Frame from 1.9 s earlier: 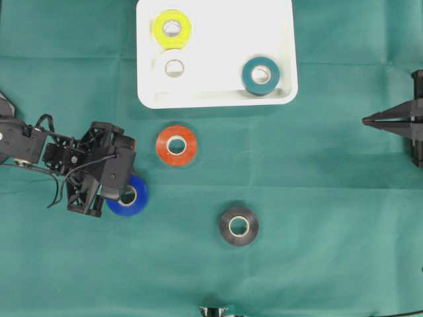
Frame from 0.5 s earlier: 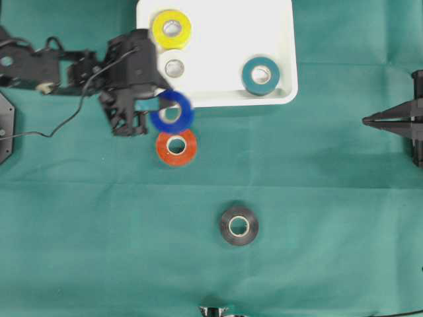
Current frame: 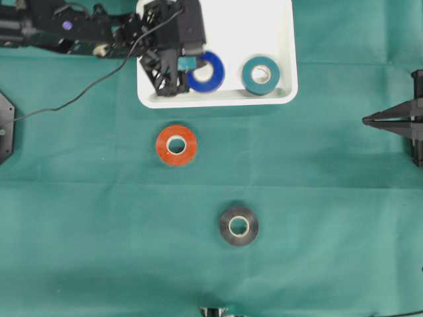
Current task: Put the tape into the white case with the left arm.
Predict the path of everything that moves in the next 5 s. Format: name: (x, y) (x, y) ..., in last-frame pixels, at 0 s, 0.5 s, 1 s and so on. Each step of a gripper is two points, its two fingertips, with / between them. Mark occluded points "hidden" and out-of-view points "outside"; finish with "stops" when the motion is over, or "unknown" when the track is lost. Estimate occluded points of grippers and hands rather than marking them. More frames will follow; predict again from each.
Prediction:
blue tape roll: (204, 71) (209, 68) (213, 66) (216, 68) stops
robot's left gripper: (206, 50)/(207, 61) (214, 43)/(216, 54) (213, 34)/(218, 68) (198, 38)/(203, 79) (157, 67)/(157, 110) (130, 88)/(128, 131) (95, 98)/(90, 143) (85, 100)/(79, 145) (102, 114)/(94, 158) (130, 139)/(118, 182) (177, 158)/(164, 201)

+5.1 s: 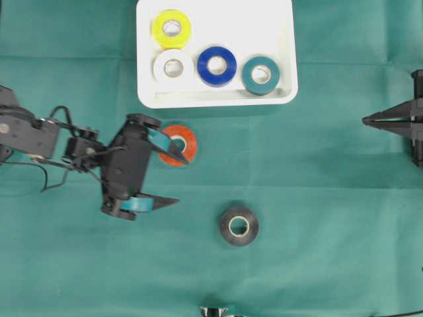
black tape roll: (239, 226) (239, 226) (239, 226) (239, 226) (239, 226) (236, 227) (231, 228) (226, 207) (237, 147) (248, 87) (254, 50)
robot's left gripper: (186, 161)/(173, 204) (225, 175)/(214, 215) (242, 183)/(236, 223) (247, 194)/(242, 233) (251, 196)/(246, 234) (245, 212)/(243, 222) (242, 212)/(240, 223) (237, 189)/(235, 200) (256, 103)/(255, 114) (260, 42)/(259, 53) (264, 32)/(263, 43)

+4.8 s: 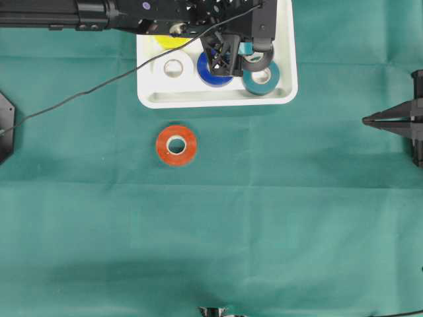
black tape roll: (254, 52) (253, 46) (252, 42) stops
robot's left gripper: (264, 33)/(263, 44) (265, 26)/(263, 50) (265, 23)/(262, 65) (262, 53)/(256, 96) (231, 97)/(225, 142) (192, 105)/(187, 152) (154, 102)/(149, 149) (127, 100)/(121, 147) (129, 102)/(124, 148) (153, 125)/(144, 170) (170, 147)/(159, 189)

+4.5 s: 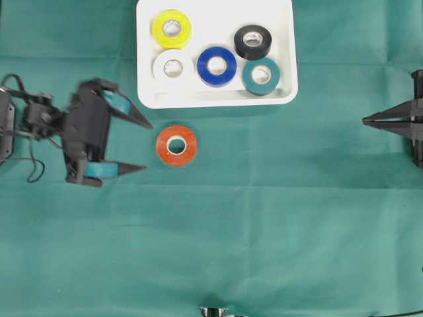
red tape roll: (176, 145) (176, 145) (176, 145) (176, 145) (175, 143) (173, 142) (172, 139) (186, 98) (200, 57) (213, 26) (218, 28)
robot's left gripper: (153, 124)/(144, 170) (170, 147)/(159, 189) (179, 146)/(170, 185) (181, 146)/(173, 184) (182, 156)/(178, 176) (179, 159)/(177, 171) (175, 148)/(172, 161) (193, 76)/(192, 88) (213, 36)/(212, 48) (219, 29)/(218, 41) (224, 6)/(223, 51)

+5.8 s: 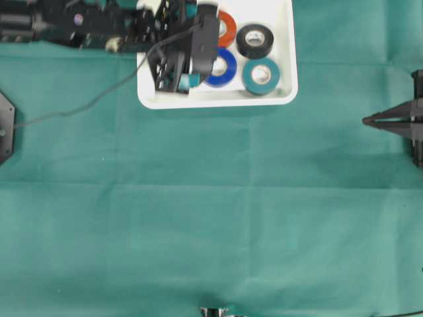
robot's left gripper: (215, 34)/(211, 79) (214, 84)/(208, 130) (204, 104)/(197, 149) (174, 100)/(168, 148) (135, 91)/(130, 141) (97, 79)/(93, 133) (71, 71)/(70, 124) (68, 77)/(67, 128) (56, 78)/(56, 129) stops

